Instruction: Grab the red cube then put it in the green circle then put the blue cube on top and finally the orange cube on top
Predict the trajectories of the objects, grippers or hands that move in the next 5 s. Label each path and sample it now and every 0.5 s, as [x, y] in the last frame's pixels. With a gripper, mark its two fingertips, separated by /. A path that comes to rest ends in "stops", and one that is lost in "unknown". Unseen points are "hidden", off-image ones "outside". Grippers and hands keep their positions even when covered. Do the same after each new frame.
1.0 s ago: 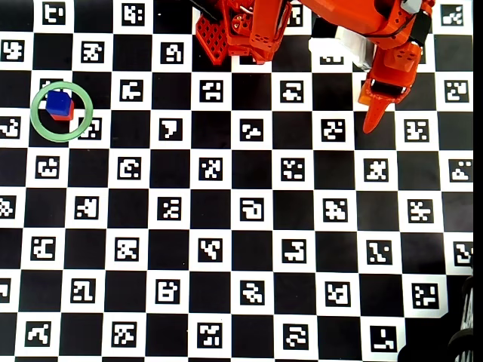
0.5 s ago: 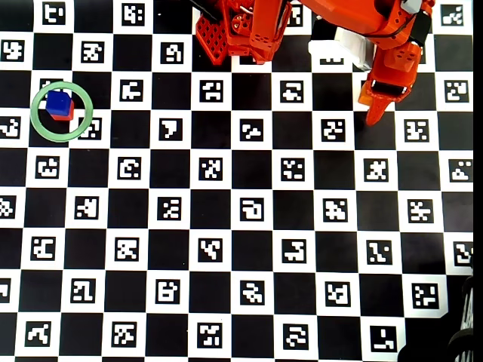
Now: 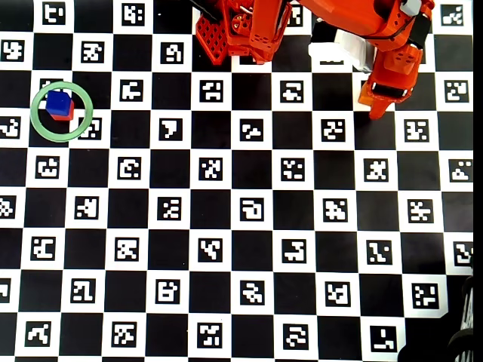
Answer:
orange cube: [370, 94] [370, 94] [372, 96] [386, 94] [355, 125] [262, 170] [163, 173] hidden hidden hidden hidden
red robot gripper: [374, 118]/[376, 84] [375, 116]/[377, 84] [379, 114]/[379, 85] [394, 111]/[391, 83] [365, 143]/[362, 114] [271, 188]/[268, 159] [170, 190]/[168, 161] [112, 164]/[109, 136] [78, 139]/[74, 110] [52, 119]/[47, 89] [52, 117]/[49, 88]

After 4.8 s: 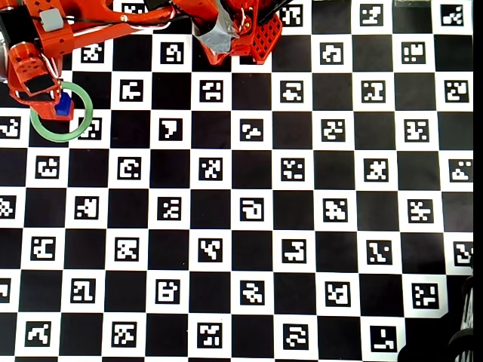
red robot gripper: [51, 118]/[47, 88] [55, 117]/[52, 88] [63, 118]/[61, 88] [63, 118]/[61, 89] [62, 118]/[61, 89] [60, 140]/[61, 89] [49, 142]/[51, 86] [92, 142]/[93, 111] [164, 145]/[163, 133] [225, 143]/[220, 135] [234, 132]/[230, 124]

